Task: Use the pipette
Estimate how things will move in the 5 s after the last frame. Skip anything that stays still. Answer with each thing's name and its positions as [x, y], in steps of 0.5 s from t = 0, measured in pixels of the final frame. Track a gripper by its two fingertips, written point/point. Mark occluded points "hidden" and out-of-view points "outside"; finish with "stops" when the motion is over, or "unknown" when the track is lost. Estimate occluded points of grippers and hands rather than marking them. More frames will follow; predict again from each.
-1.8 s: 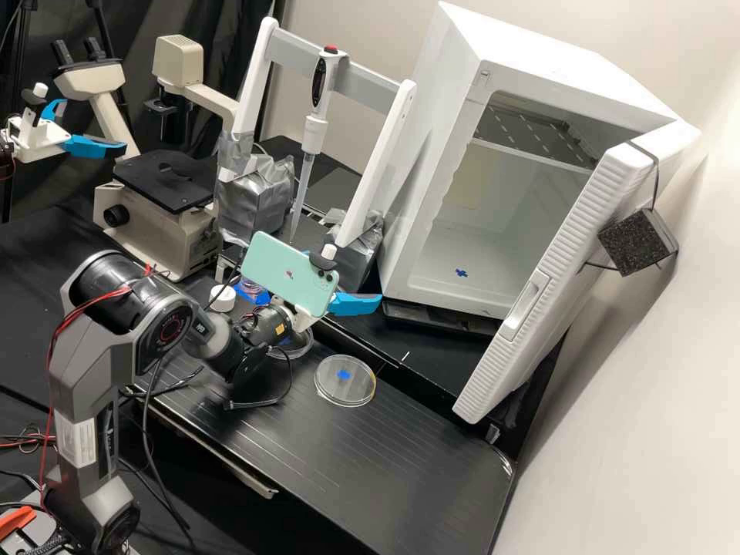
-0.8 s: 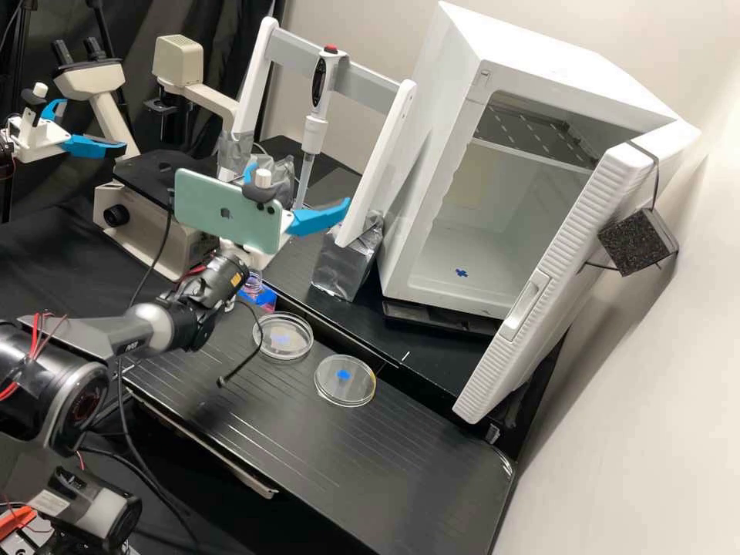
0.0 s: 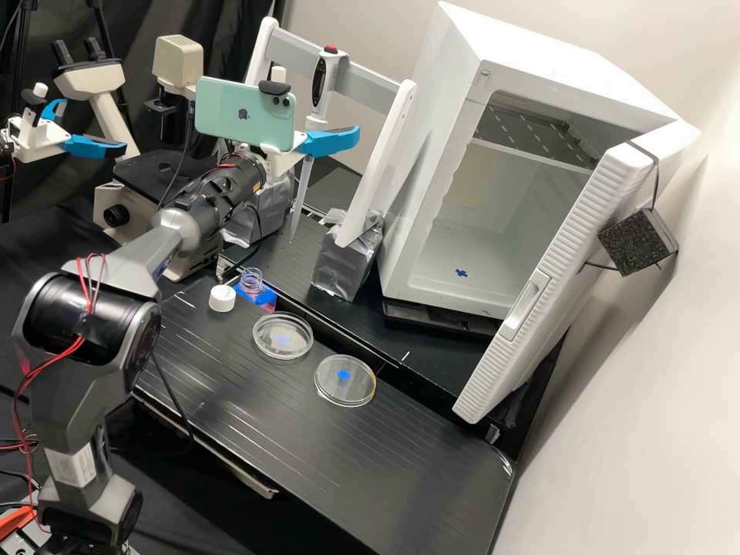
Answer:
white pipette with red button: [313, 129] [313, 129] [313, 129] [313, 129] [315, 130] [315, 130] [311, 127] [314, 111] [319, 113] [297, 131] [280, 151]
robot's right gripper: [355, 133]/[278, 111] [334, 124]/[317, 119] [335, 130]/[319, 126] [336, 130]/[319, 125] [336, 130]/[319, 125] [334, 130]/[317, 125] [329, 127]/[312, 122] [331, 110]/[313, 104] [340, 110]/[322, 103] [316, 134]/[297, 124] [299, 153]/[281, 146]

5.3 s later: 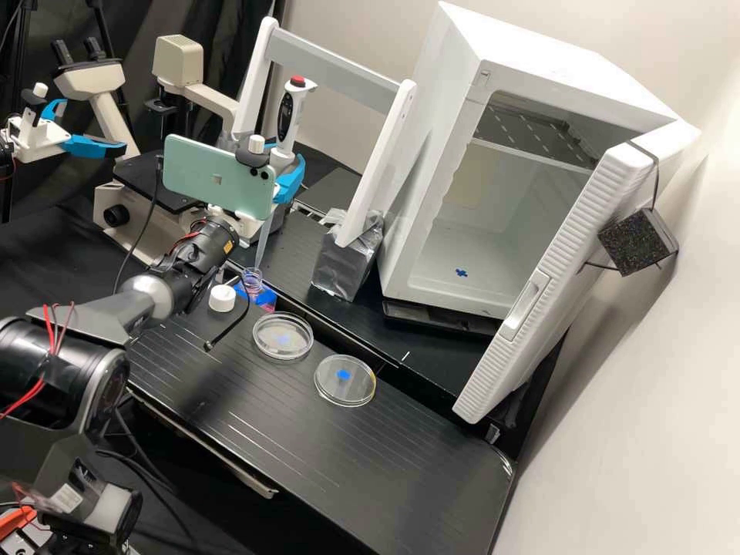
white pipette with red button: [280, 163] [278, 190] [276, 216] [272, 230] [269, 222] [269, 182] [274, 157] [280, 178] [281, 196] [283, 191] [299, 151]
robot's right gripper: [298, 163]/[281, 156] [298, 180]/[281, 173] [298, 215]/[282, 206] [282, 233]/[267, 224] [281, 231]/[266, 222] [294, 177]/[277, 167] [286, 160]/[266, 153] [302, 175]/[284, 172] [295, 192]/[277, 190] [299, 193]/[281, 190] [317, 152]/[298, 148]

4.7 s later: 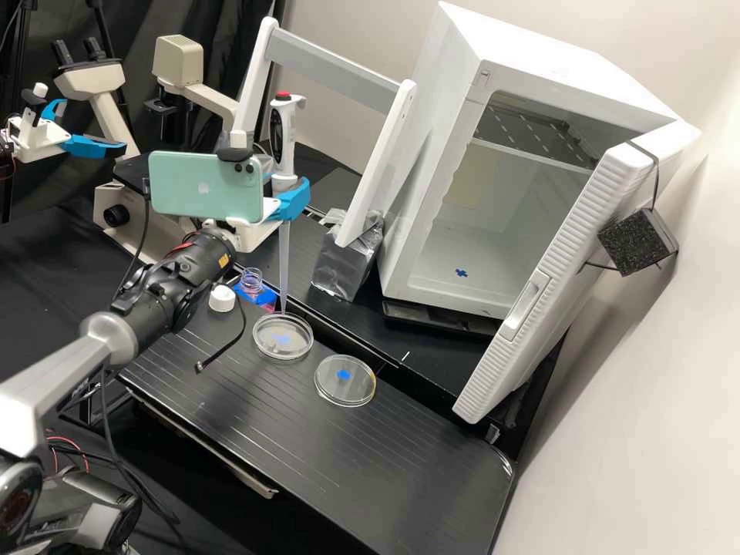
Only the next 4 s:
white pipette with red button: [283, 187] [310, 127] [318, 118] [323, 114] [316, 127] stops
robot's right gripper: [301, 185]/[283, 182] [329, 124]/[310, 120] [334, 97]/[315, 95] [345, 108]/[327, 106] [335, 123]/[318, 120] [364, 132]/[285, 118] [361, 125]/[281, 113] [354, 141]/[272, 124] [350, 180]/[264, 136]

